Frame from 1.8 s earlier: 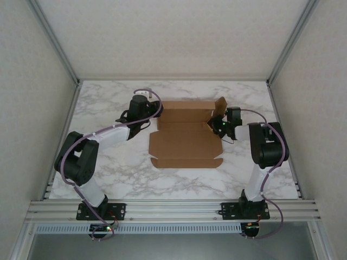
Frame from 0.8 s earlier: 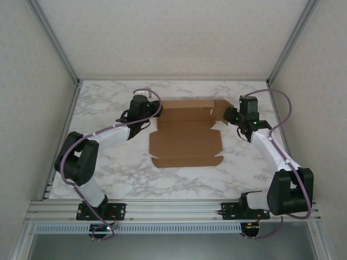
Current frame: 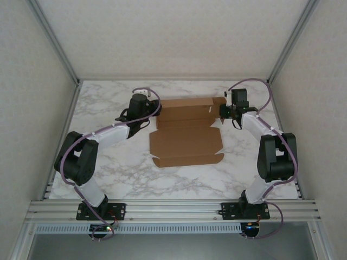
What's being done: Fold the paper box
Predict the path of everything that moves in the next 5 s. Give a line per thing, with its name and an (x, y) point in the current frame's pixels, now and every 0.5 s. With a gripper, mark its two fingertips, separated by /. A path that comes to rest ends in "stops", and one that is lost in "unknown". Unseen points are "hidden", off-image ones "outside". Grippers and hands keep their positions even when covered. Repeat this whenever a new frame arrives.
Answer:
brown cardboard box: (188, 131) (186, 131) (184, 130) (182, 129) (181, 128) (181, 128) (182, 127) stops
robot's right gripper: (222, 110)/(225, 110) (222, 110)/(222, 110) (217, 112)/(218, 112) (210, 111)/(211, 111) (204, 110)/(205, 111) (199, 109)/(206, 111) (209, 115)/(216, 117) (212, 111)/(215, 114) (208, 109)/(210, 112) (205, 116)/(207, 119) (218, 103)/(227, 107)

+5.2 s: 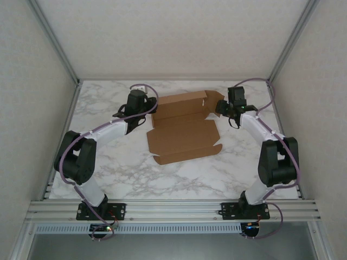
brown cardboard box: (184, 126) (184, 126) (183, 126) (181, 128) (179, 131) stops
robot's right gripper: (220, 107)/(230, 110) (213, 104)/(215, 104) (214, 104)/(214, 104) (212, 106)/(213, 107) (209, 117)/(209, 117) (204, 124)/(209, 125) (198, 120)/(206, 120) (230, 100)/(234, 101) (213, 116)/(222, 113) (201, 119)/(210, 114) (202, 114)/(208, 110)

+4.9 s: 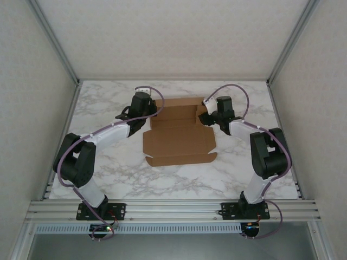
brown cardboard box: (179, 132) (180, 132) (181, 132) (171, 140) (169, 142) (172, 143) (176, 144) (179, 146) (180, 150) (182, 151) (182, 152)
robot's left gripper: (149, 102)/(152, 102) (149, 102)/(152, 102) (150, 104)/(152, 104) (138, 108)/(147, 107) (142, 105)/(153, 105) (143, 101)/(155, 102) (136, 112)/(150, 111) (136, 105)/(150, 103) (172, 112)/(180, 112) (178, 111)/(185, 111) (184, 111)/(191, 111)
robot's right gripper: (201, 115)/(209, 111) (203, 111)/(206, 109) (205, 112)/(207, 112) (198, 119)/(199, 119) (197, 124)/(199, 123) (197, 121)/(199, 120) (196, 118)/(198, 117) (195, 117)/(197, 116) (195, 122)/(198, 120) (192, 124)/(201, 121) (199, 121)/(209, 117)

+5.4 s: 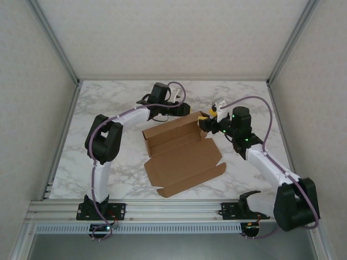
brown cardboard box: (183, 153) (183, 153) (183, 153) (184, 152) (183, 152) (181, 149) (181, 149) (179, 147) stops
robot's left gripper: (185, 111)/(191, 111) (185, 111)/(191, 111) (185, 111)/(191, 111) (187, 111)/(192, 111) (185, 110)/(190, 110) (179, 109)/(184, 108) (180, 110)/(185, 109) (181, 108)/(186, 107) (181, 107)/(186, 106) (180, 109)/(184, 107) (179, 111)/(183, 109)
robot's right gripper: (199, 118)/(209, 111) (212, 121)/(220, 115) (204, 131)/(212, 125) (199, 128)/(204, 122) (199, 125)/(203, 121) (197, 119)/(203, 113) (202, 115)/(207, 109) (194, 120)/(199, 113) (190, 118)/(195, 111) (183, 115)/(187, 109) (184, 112)/(186, 111)

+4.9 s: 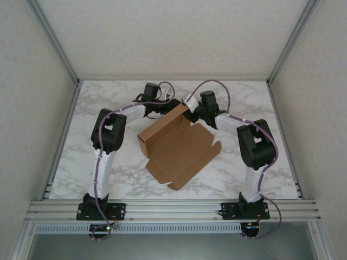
robot's left gripper: (179, 110)/(183, 108) (179, 112)/(183, 110) (179, 114)/(183, 111) (176, 106)/(181, 104) (163, 99)/(171, 98) (169, 104)/(172, 104) (170, 104)/(174, 104) (177, 110)/(180, 110) stops
robot's right gripper: (183, 112)/(185, 110) (185, 112)/(186, 111) (183, 115)/(190, 110) (186, 121)/(196, 114) (193, 110)/(198, 108) (191, 103)/(192, 103) (190, 124)/(197, 121) (182, 119)/(187, 115) (183, 118)/(187, 115) (185, 117)/(186, 117) (186, 117)/(193, 112)

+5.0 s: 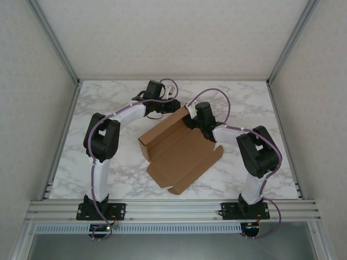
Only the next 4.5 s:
brown cardboard box: (179, 148) (179, 148) (179, 148) (179, 148) (179, 148) (179, 148) (179, 143) (179, 133) (179, 123) (181, 122)
robot's left gripper: (177, 108)/(180, 107) (164, 91)/(168, 90) (159, 98)/(162, 98) (157, 114)/(161, 114) (158, 125)/(161, 125) (158, 125)/(161, 125) (149, 118)/(156, 117) (134, 115)/(141, 115) (132, 114)/(139, 114) (132, 112)/(137, 109)
robot's right gripper: (186, 117)/(193, 112) (192, 114)/(198, 111) (199, 94)/(199, 94) (187, 106)/(187, 106) (186, 107)/(186, 107) (190, 107)/(193, 108) (205, 152)/(205, 152) (208, 153)/(208, 153) (207, 130)/(207, 130) (208, 128)/(211, 129)

